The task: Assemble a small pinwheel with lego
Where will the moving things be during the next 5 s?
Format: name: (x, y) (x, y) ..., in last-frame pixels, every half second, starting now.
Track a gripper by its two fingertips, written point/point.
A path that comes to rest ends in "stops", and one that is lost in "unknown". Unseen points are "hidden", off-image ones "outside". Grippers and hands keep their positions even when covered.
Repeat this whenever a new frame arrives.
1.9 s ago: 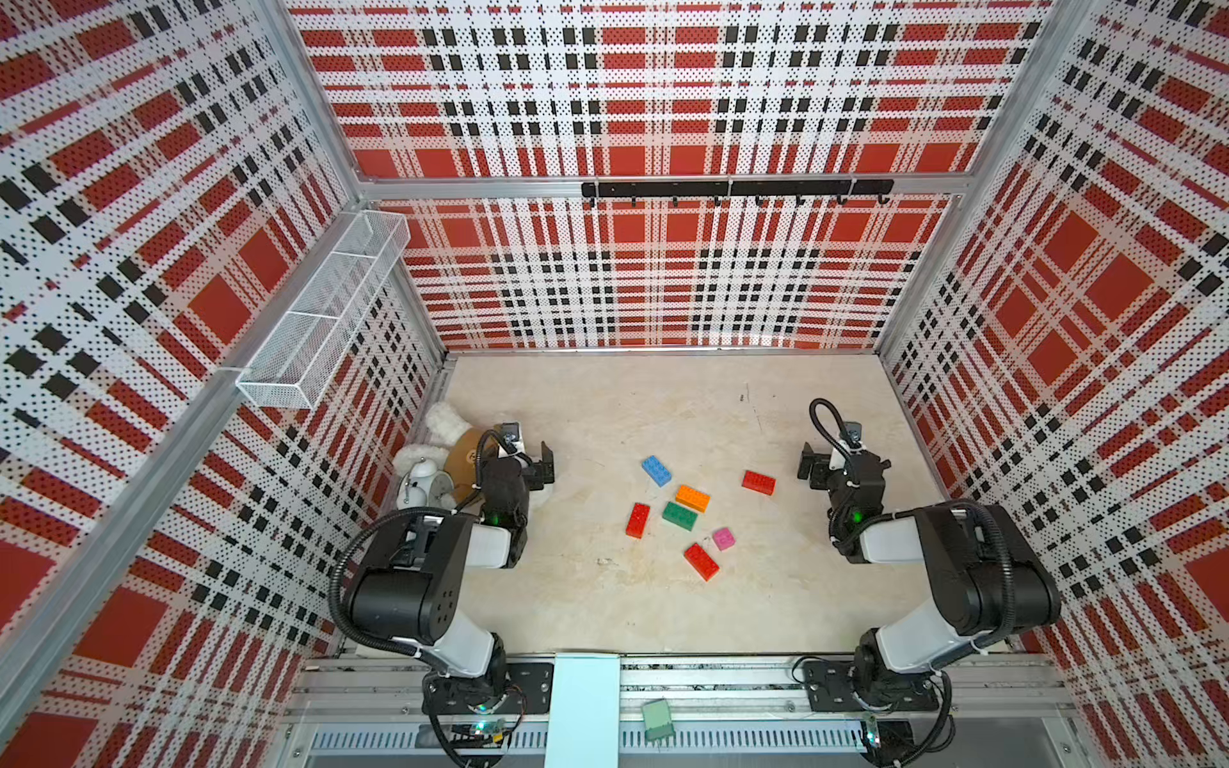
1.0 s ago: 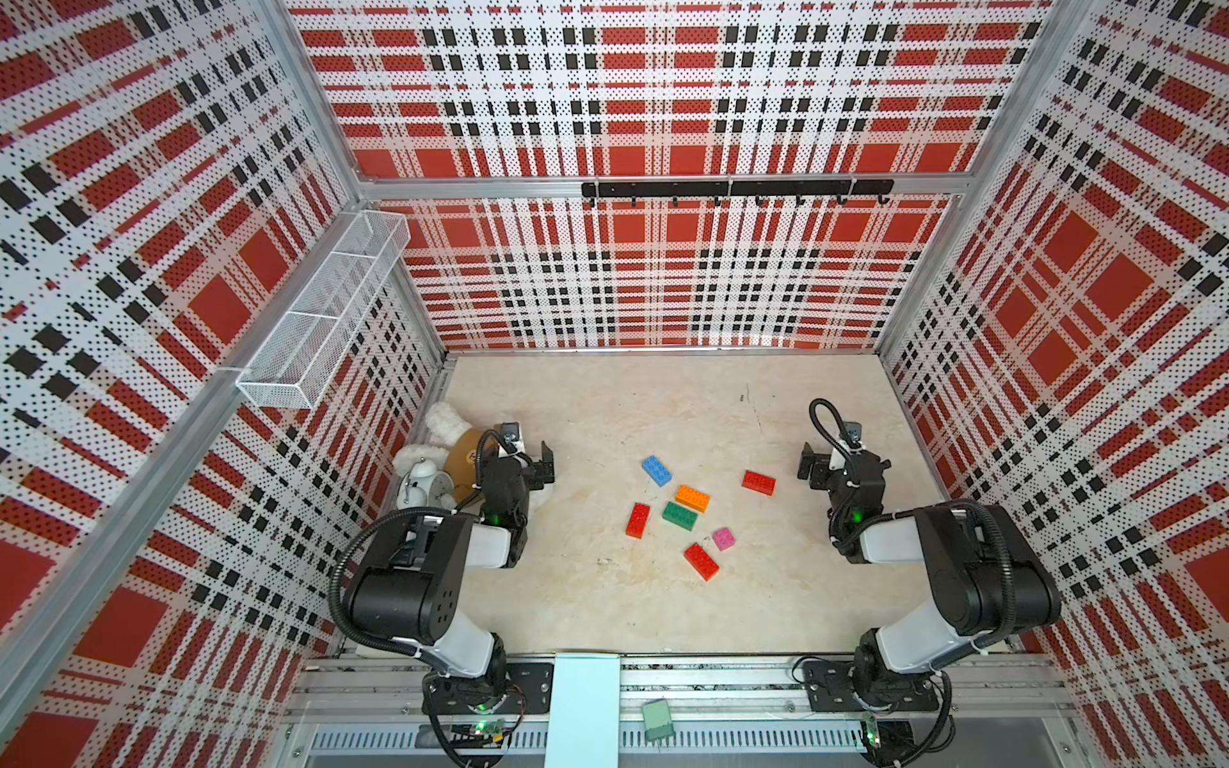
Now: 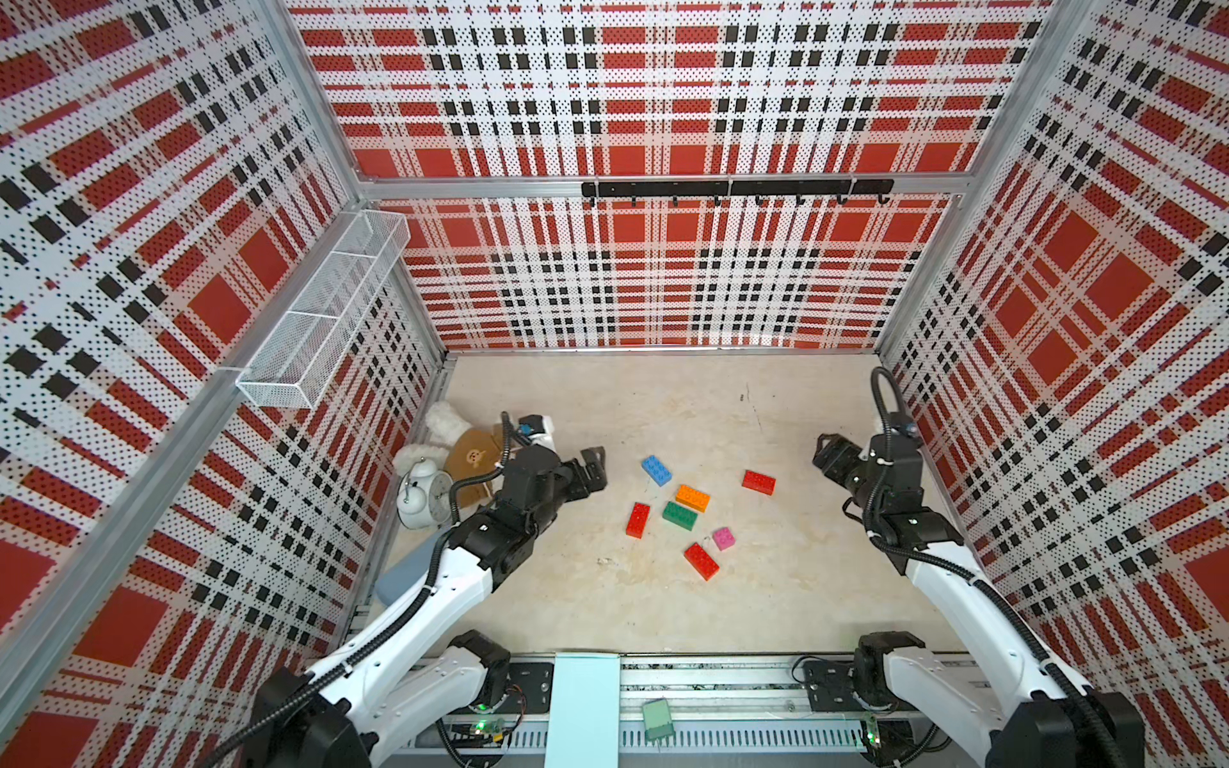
robot's left gripper: (557, 463)/(603, 451) (609, 534)/(646, 535) (619, 524)/(651, 525) (632, 530)/(654, 533) (631, 526)/(648, 527) (657, 487)/(675, 487) (632, 512)/(648, 506) (635, 537)/(652, 527) (642, 539)/(657, 531) (646, 539)/(671, 531) (611, 534)/(657, 523)
robot's right gripper: (821, 437)/(851, 456) (733, 535)/(752, 540) (715, 548)/(733, 553) (717, 549)/(736, 553) (720, 532)/(742, 538) (745, 510)/(768, 521) (755, 512)/(781, 522) (753, 518)/(780, 527) (756, 529)/(784, 540) (740, 545)/(765, 551) (716, 550)/(737, 554)

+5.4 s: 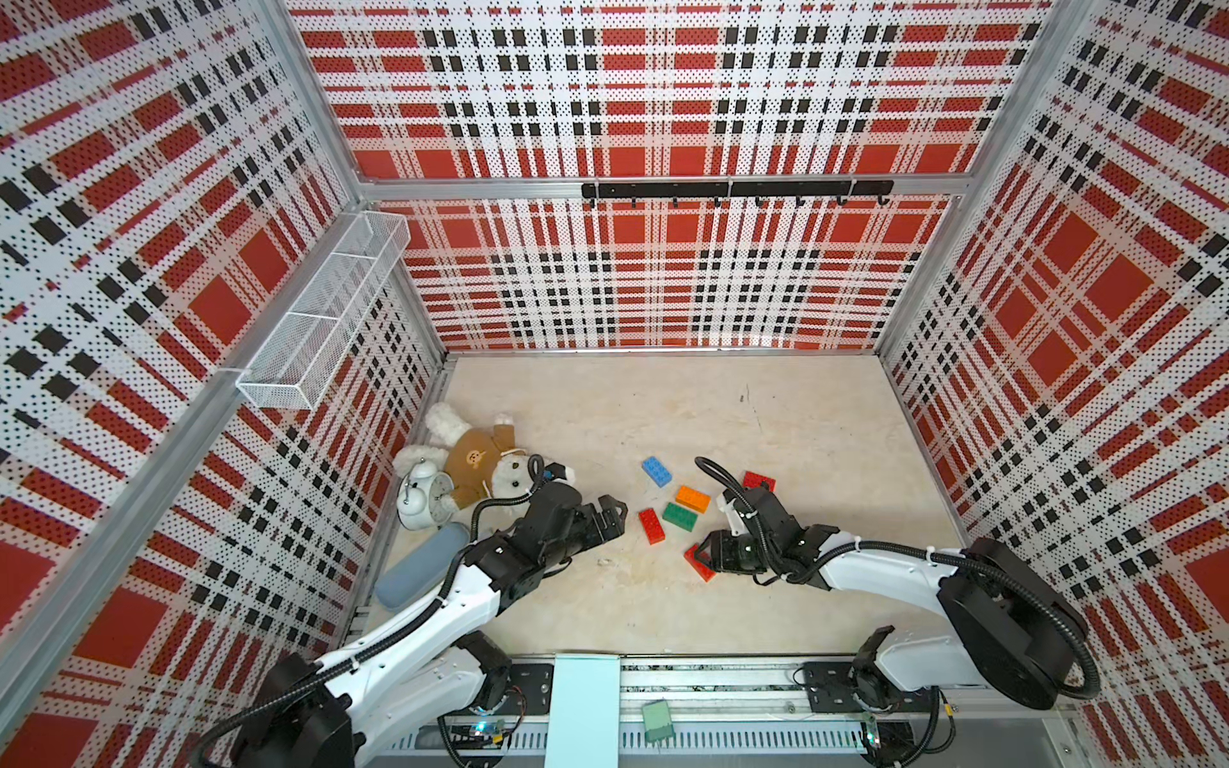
red lego brick: (701, 561) (689, 561) (676, 561) (671, 560) stops
robot's left gripper: (584, 524)/(625, 507) (583, 530)/(623, 512) (573, 527)/(613, 508) (566, 528)/(605, 509) (578, 539)/(614, 524) (634, 578)/(642, 576) (653, 568)/(658, 567) (648, 567)/(653, 565) (647, 561)/(653, 559) (619, 559)/(649, 549) (577, 543)/(611, 528)
robot's right gripper: (695, 554)/(712, 556) (688, 555)/(697, 556) (677, 552)/(681, 552) (670, 547)/(675, 547) (665, 541)/(673, 540) (680, 546)/(681, 546) (673, 546)/(674, 546) (671, 547)/(672, 547) (671, 547)/(672, 547) (687, 554)/(688, 554) (688, 588)/(689, 588)

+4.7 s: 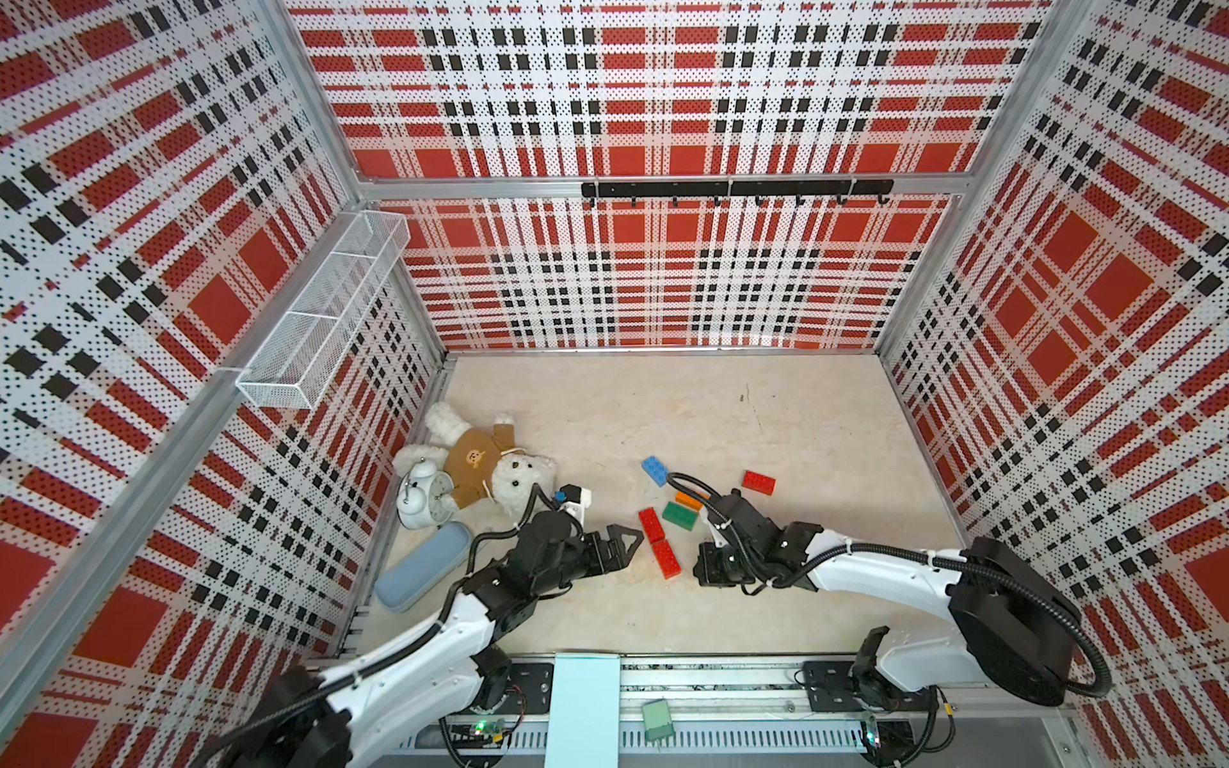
robot's left gripper: (606, 543)/(641, 535) (574, 548)/(608, 531) (569, 548)/(602, 529) (569, 548)/(602, 529) (570, 548)/(603, 529) (567, 549)/(600, 530) (557, 522)/(591, 507) (552, 517)/(581, 497) stops
robot's right gripper: (694, 572)/(695, 572) (683, 586)/(683, 586) (674, 582)/(675, 582) (673, 580)/(674, 580) (671, 577)/(672, 577) (675, 577)/(676, 577) (694, 514)/(717, 516) (670, 514)/(691, 506) (672, 519)/(692, 510) (678, 519)/(690, 512) (676, 509)/(689, 504)

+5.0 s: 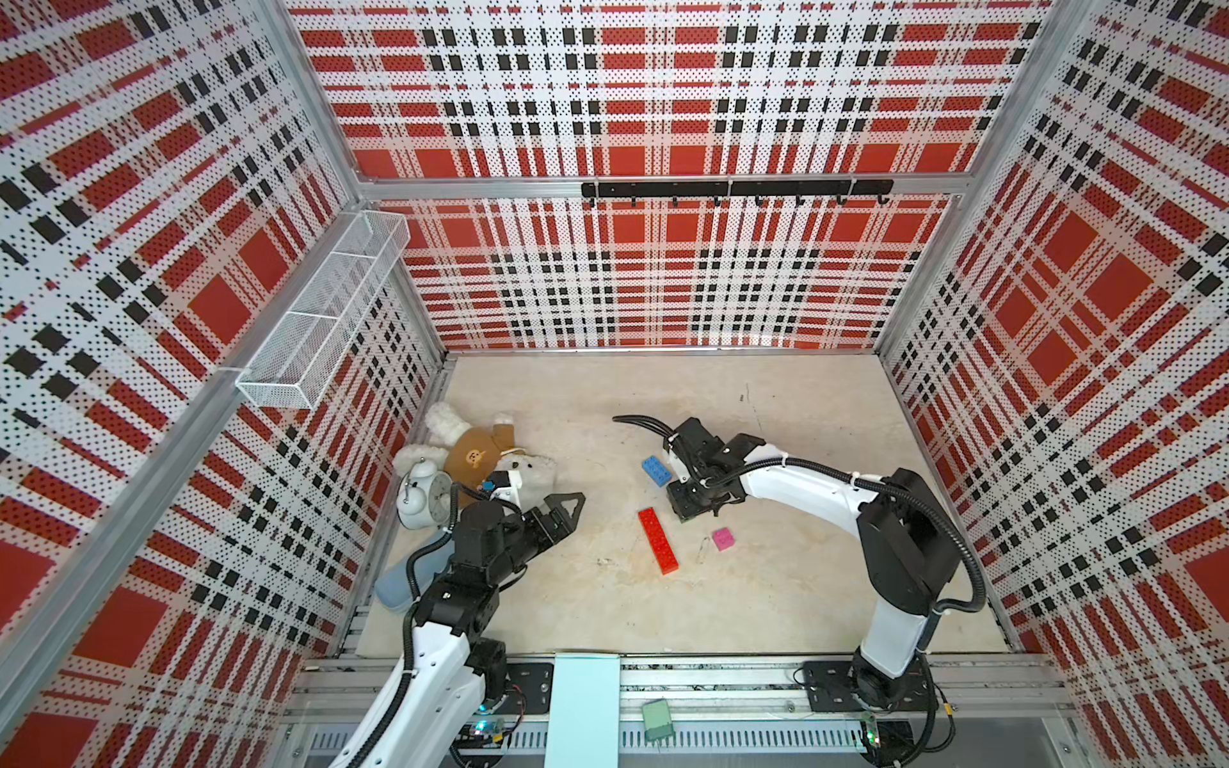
robot's right gripper: (674, 510)/(687, 504) (658, 524)/(670, 519) (657, 530)/(670, 525) (658, 532)/(672, 527) (660, 536)/(673, 531) stops

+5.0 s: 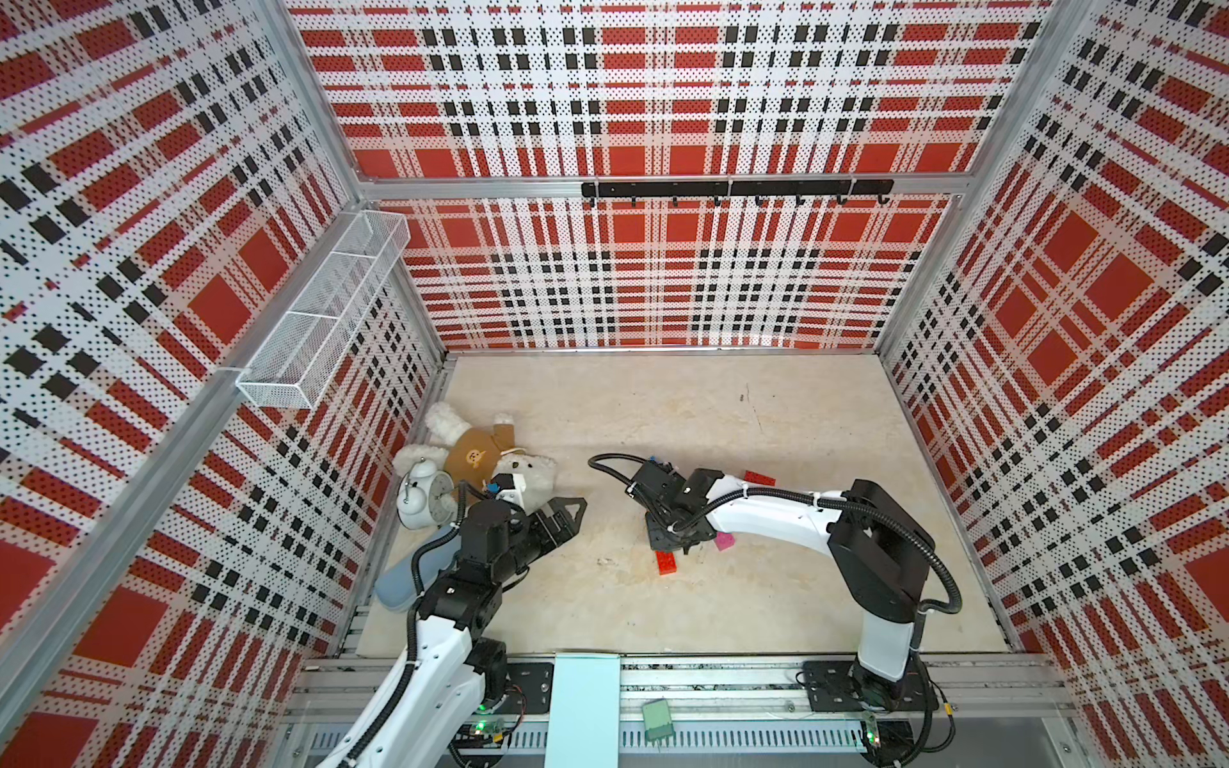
red lego brick: (664, 559) (666, 559) (670, 559) (672, 559) hidden hidden (691, 538) stops
robot's left gripper: (554, 522)/(585, 503) (556, 521)/(587, 502) (557, 517)/(587, 496) (532, 521)/(566, 494) (527, 527)/(562, 498) (538, 525)/(573, 498) (583, 522)/(624, 507) (622, 477)/(663, 464) (640, 474)/(670, 463) stops
robot's right gripper: (664, 537)/(679, 534) (664, 536)/(680, 533) (667, 538)/(692, 530) (651, 561)/(652, 561) (672, 566)/(674, 566) (700, 559)/(703, 558) (715, 544)/(719, 543) (728, 498)/(747, 499) (740, 482)/(780, 487) (733, 488)/(770, 492) (732, 488)/(769, 492)

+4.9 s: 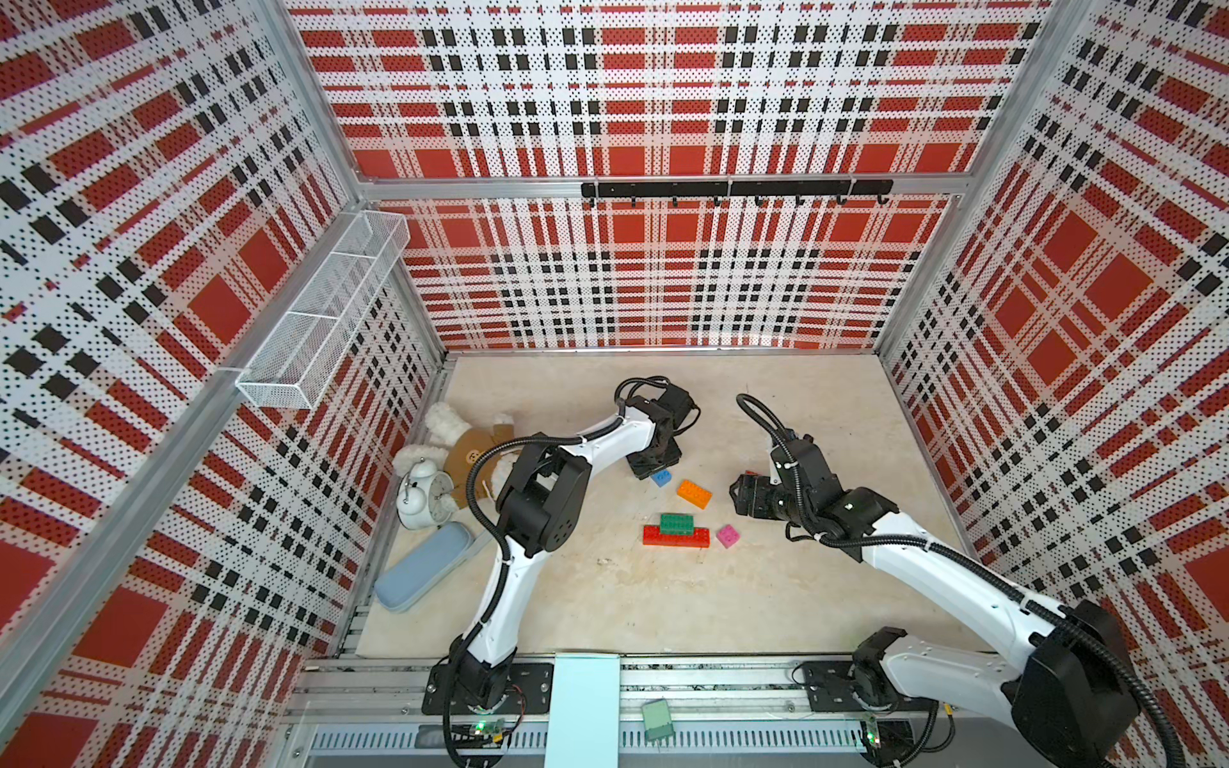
blue lego brick: (657, 470) (655, 472) (652, 489) (651, 508) (651, 518) stops
robot's left gripper: (645, 471)/(664, 462) (644, 470)/(660, 463) (635, 477)/(652, 473) (645, 501)/(662, 500) stops
robot's right gripper: (732, 488)/(769, 492) (730, 490)/(765, 494) (715, 495)/(734, 499) (700, 508)/(705, 510) (684, 519)/(686, 520) (675, 524)/(678, 524) (664, 530)/(666, 531) (653, 527)/(655, 527) stops

